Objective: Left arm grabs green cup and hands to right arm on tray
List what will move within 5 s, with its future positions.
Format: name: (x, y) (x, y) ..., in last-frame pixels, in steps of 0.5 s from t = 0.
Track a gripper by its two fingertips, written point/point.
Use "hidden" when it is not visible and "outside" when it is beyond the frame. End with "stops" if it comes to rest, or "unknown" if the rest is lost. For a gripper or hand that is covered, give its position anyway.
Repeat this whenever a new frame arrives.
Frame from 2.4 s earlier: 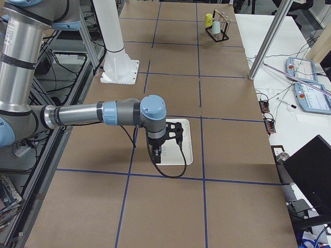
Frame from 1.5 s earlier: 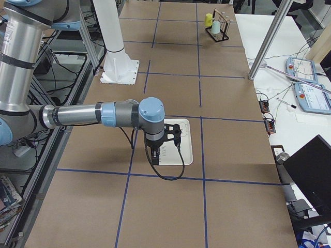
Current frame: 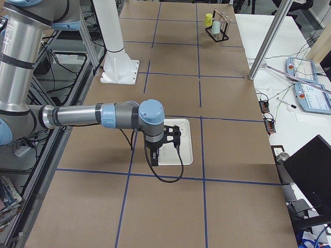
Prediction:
pale green cup: (216, 27) (216, 27) (216, 27) (216, 27) (216, 27) (216, 27) (216, 27) (216, 27) (218, 25) (218, 21) (215, 18)
robot's left gripper: (195, 2)/(192, 6) (207, 9)/(204, 14) (215, 17)/(213, 22) (214, 22)/(213, 27) (216, 21)/(215, 26) (216, 22)/(215, 28) (215, 25)/(214, 31) (216, 26)/(214, 31) (217, 23)/(216, 28) (218, 19)/(217, 23) (215, 14)/(214, 18)

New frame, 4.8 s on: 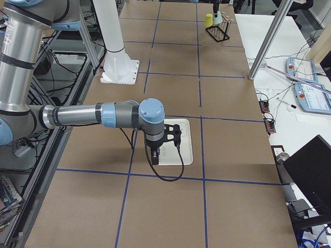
pale green cup: (218, 18) (212, 18) (205, 18) (200, 21) (194, 29) (192, 33) (190, 36) (189, 40) (182, 39) (176, 38) (171, 38)
robot's left gripper: (216, 16)/(215, 20) (213, 12)/(212, 16) (207, 14)/(207, 16) (197, 20)/(198, 20) (192, 28)/(193, 28) (191, 38)/(192, 38) (191, 41)/(193, 40) (186, 41)/(189, 37) (179, 42)/(181, 37) (173, 41)/(176, 34) (167, 40)/(171, 33)
robot's right gripper: (156, 144)/(156, 162) (156, 144)/(156, 161) (160, 130)/(160, 148) (166, 113)/(167, 131) (181, 106)/(184, 123) (198, 108)/(202, 124) (197, 93)/(198, 109) (184, 74)/(182, 90) (172, 57)/(170, 71) (165, 40)/(163, 53) (163, 32)/(161, 45)

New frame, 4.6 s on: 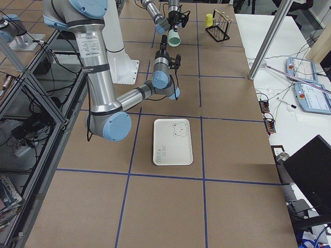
pale green cup: (174, 38) (170, 38) (166, 37) (162, 37) (161, 37) (160, 37) (159, 37) (159, 37) (164, 49) (169, 61) (173, 80)
robot's left gripper: (171, 41)/(175, 34) (165, 40)/(170, 33) (162, 40)/(166, 32) (160, 40)/(164, 33) (158, 40)/(163, 33) (158, 40)/(162, 33) (158, 40)/(162, 33) (158, 41)/(164, 32) (158, 41)/(164, 31) (159, 41)/(166, 31) (170, 44)/(176, 35)
robot's right gripper: (164, 37)/(162, 50) (163, 31)/(161, 44) (162, 31)/(160, 43) (163, 30)/(161, 42) (162, 28)/(160, 40) (161, 30)/(160, 36) (160, 33)/(160, 34) (160, 35)/(160, 36) (159, 38)/(159, 39) (161, 54)/(161, 54) (178, 77)/(178, 78)

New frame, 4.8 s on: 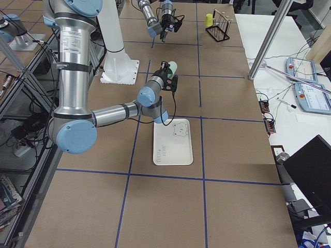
pale green cup: (171, 68) (174, 95) (178, 121) (177, 130) (174, 133) (174, 136) stops
robot's left gripper: (164, 43)/(170, 33) (179, 43)/(184, 35) (190, 36)/(194, 32) (194, 28)/(197, 29) (193, 23)/(195, 26) (192, 22)/(194, 25) (192, 22)/(194, 25) (192, 22)/(194, 25) (190, 20)/(189, 24) (190, 4)/(186, 9) outside
robot's right gripper: (170, 67)/(170, 67) (184, 91)/(184, 92) (182, 116)/(182, 117) (175, 127)/(175, 128) (172, 126)/(172, 127) (173, 131)/(173, 131) (172, 132)/(172, 133) (174, 123)/(176, 131) (183, 114)/(185, 128) (181, 129)/(182, 145) (172, 140)/(170, 158)

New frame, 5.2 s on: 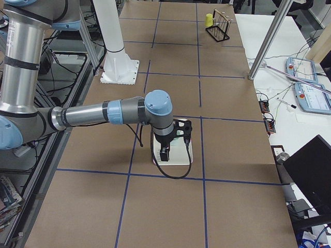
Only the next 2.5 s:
robot's right gripper: (169, 141)/(167, 159) (164, 140)/(162, 158) (160, 142)/(158, 159) stops

